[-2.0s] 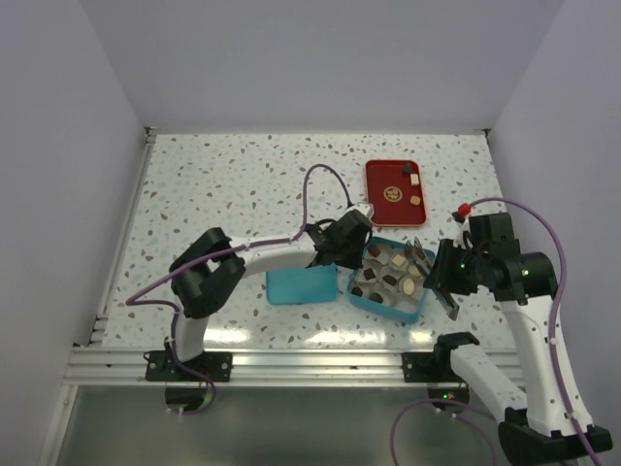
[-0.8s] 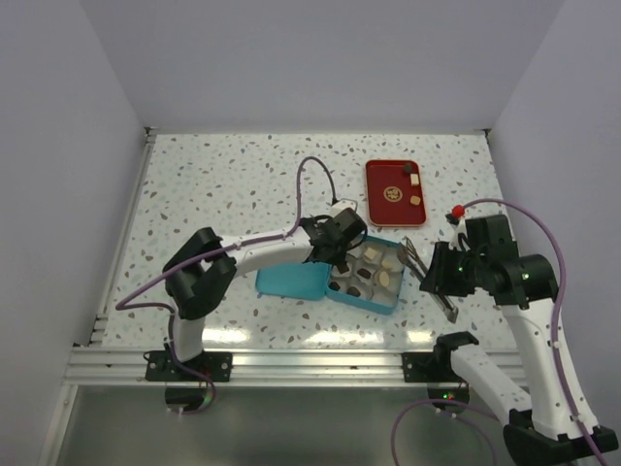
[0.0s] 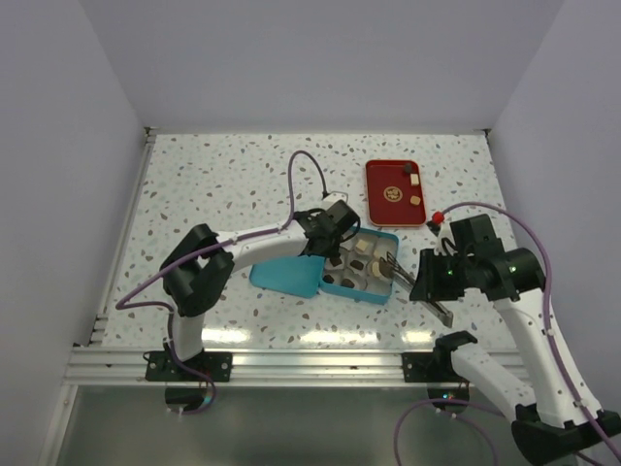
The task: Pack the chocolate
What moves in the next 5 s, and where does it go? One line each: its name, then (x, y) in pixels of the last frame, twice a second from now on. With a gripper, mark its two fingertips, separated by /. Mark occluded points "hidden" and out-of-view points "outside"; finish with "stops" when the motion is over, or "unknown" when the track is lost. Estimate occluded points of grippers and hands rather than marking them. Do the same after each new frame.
metal tongs: (417, 289) (411, 293) (408, 295) (411, 297) (412, 296) (405, 276) (388, 224) (411, 198) (457, 201) (456, 207) (453, 214)
brown oval chocolate: (384, 267) (378, 275) (375, 281) (378, 286) stops
robot's left gripper: (325, 249)/(330, 250) (316, 237)/(348, 243) (296, 217)/(329, 219) (296, 216)/(329, 218) (295, 218)/(328, 221) (290, 215)/(323, 218) (262, 200)/(294, 199) (251, 203)/(283, 203) (251, 204)/(283, 204) stops
robot's right gripper: (412, 296)/(419, 296) (406, 302)/(413, 301) (406, 305)/(413, 304) (405, 305)/(415, 304) (406, 304)/(415, 303) (399, 285)/(408, 285) (382, 233)/(390, 233) (396, 202)/(403, 203) (450, 205)/(457, 207) (449, 215)/(456, 217) (442, 229)/(450, 233)

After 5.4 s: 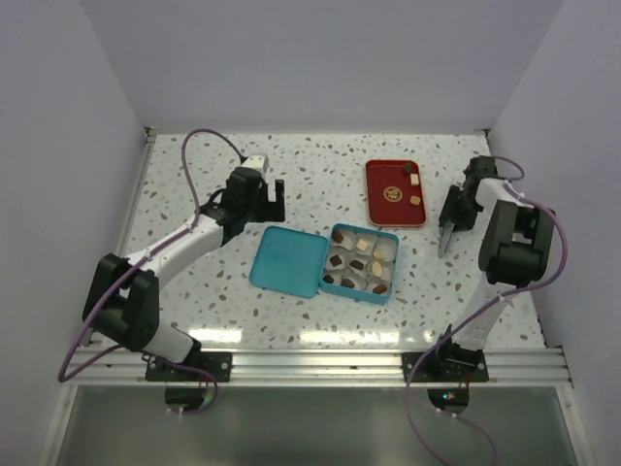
teal square lid: (289, 261) (289, 261) (289, 261) (289, 261) (289, 261) (289, 261) (287, 258) (276, 246) (269, 229) (264, 217) (264, 212)
robot's left gripper: (252, 207)/(283, 209) (249, 207)/(281, 208) (242, 224)/(274, 224) (236, 235)/(265, 234) (242, 248)/(265, 248) (257, 247)/(258, 247) (255, 248)/(255, 248) (242, 235)/(242, 235) (229, 215)/(229, 215) (227, 208)/(227, 208) (227, 206)/(227, 206)
robot's right gripper: (441, 225)/(453, 230) (437, 217)/(465, 227) (444, 193)/(475, 203) (396, 209)/(427, 213) (377, 232)/(406, 233) (379, 246)/(405, 246) (388, 261)/(403, 261) (388, 264)/(396, 264) (385, 264)/(391, 263) (379, 263)/(385, 263) (373, 265)/(383, 263)

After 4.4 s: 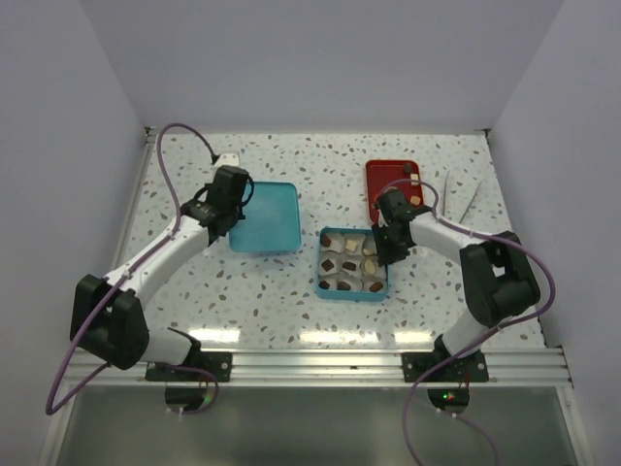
teal square lid: (264, 217) (263, 216) (269, 196) (296, 180) (318, 177) (334, 192) (347, 205) (335, 203) (323, 200) (327, 196) (337, 193)
robot's left gripper: (227, 208)/(227, 208) (226, 207)/(226, 207) (230, 187)/(230, 187) (256, 164)/(256, 164) (277, 159)/(277, 159) (273, 155)/(302, 163) (281, 185)/(294, 175) (291, 195)/(292, 170) (299, 196)/(296, 168) (305, 194)/(304, 189) (308, 198)/(307, 194)
robot's right gripper: (379, 263)/(385, 263) (375, 265)/(383, 264) (363, 244)/(388, 240) (355, 197)/(382, 194) (332, 175)/(342, 174) (345, 193)/(347, 192) (363, 203)/(365, 201) (346, 204)/(347, 202) (339, 202)/(341, 199) (340, 204)/(342, 200) (336, 216)/(349, 191)

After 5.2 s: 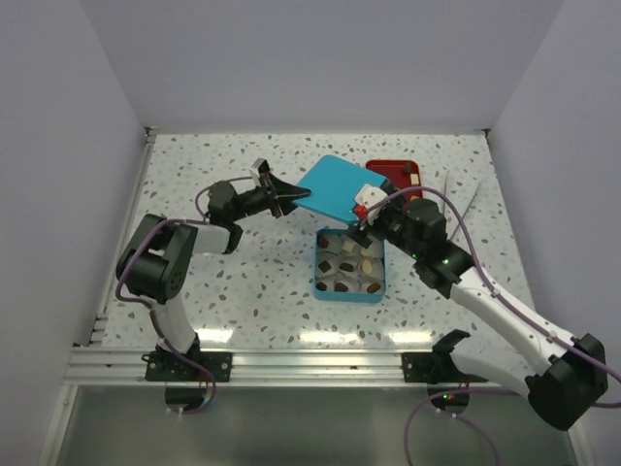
teal square lid: (341, 189) (326, 174) (313, 170) (320, 177) (330, 186) (335, 199) (339, 212) (342, 233) (344, 247) (347, 254) (349, 259)
robot's left gripper: (312, 195)/(311, 192) (300, 166)/(300, 164) (293, 181)/(294, 179) (298, 194)/(298, 192) (310, 205)/(310, 203) (316, 214)/(316, 210) (319, 230)/(322, 223) (309, 256)/(320, 254) (307, 266)/(321, 266) (307, 259)/(322, 260) (304, 260)/(318, 261)
robot's right gripper: (347, 220)/(369, 191) (355, 190)/(387, 166) (363, 162)/(395, 147) (357, 184)/(371, 189) (355, 197)/(365, 203) (361, 212)/(364, 215) (368, 221)/(371, 222) (370, 239)/(372, 241) (373, 252)/(375, 253) (377, 259)/(379, 261) (380, 261)/(382, 263)

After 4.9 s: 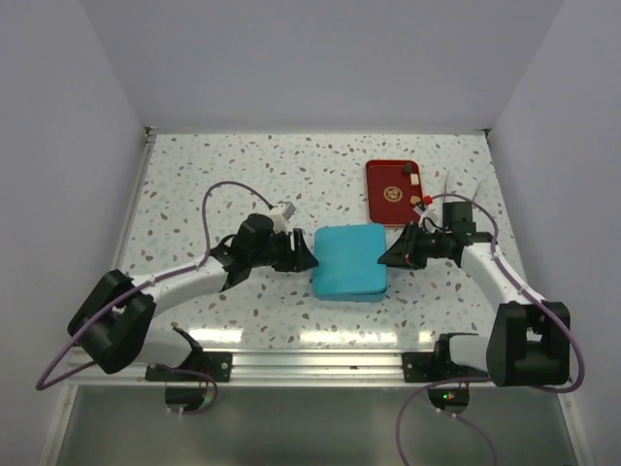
robot's left gripper: (304, 261)/(318, 262) (307, 260)/(318, 261) (299, 260)/(304, 260) (304, 261)/(308, 261) (308, 262)/(312, 263) (309, 263)/(313, 263) (311, 258)/(315, 258) (326, 246)/(329, 246) (316, 242)/(324, 243) (313, 251)/(329, 253) (313, 257)/(329, 259)
robot's right gripper: (380, 261)/(382, 262) (380, 263)/(382, 264) (379, 264)/(382, 266) (379, 264)/(381, 266) (379, 265)/(382, 266) (379, 265)/(382, 267) (381, 265)/(383, 266) (381, 267)/(383, 268) (384, 266)/(387, 267) (388, 266)/(391, 268) (391, 269)/(393, 270)

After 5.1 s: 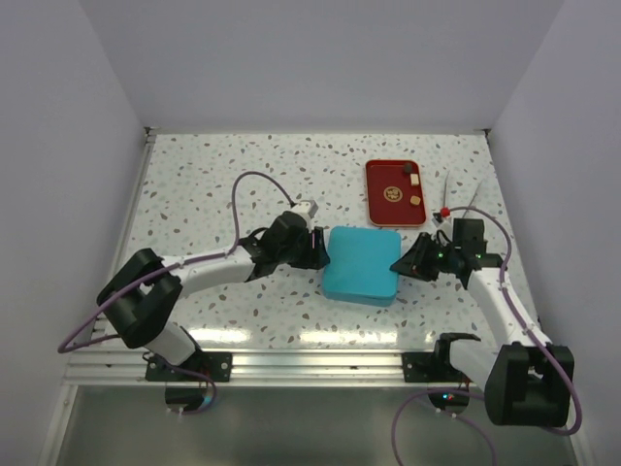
robot's left gripper: (313, 257)/(329, 260) (317, 257)/(334, 259) (323, 253)/(336, 255) (320, 252)/(334, 254) (309, 246)/(309, 246) (311, 260)/(311, 260) (320, 260)/(320, 260) (327, 261)/(327, 261) stops
robot's right gripper: (393, 268)/(396, 270) (398, 269)/(408, 274) (400, 267)/(412, 272) (400, 267)/(413, 272) (404, 260)/(417, 265) (416, 264)/(419, 264) (406, 266)/(406, 266) (405, 268)/(405, 268) stops

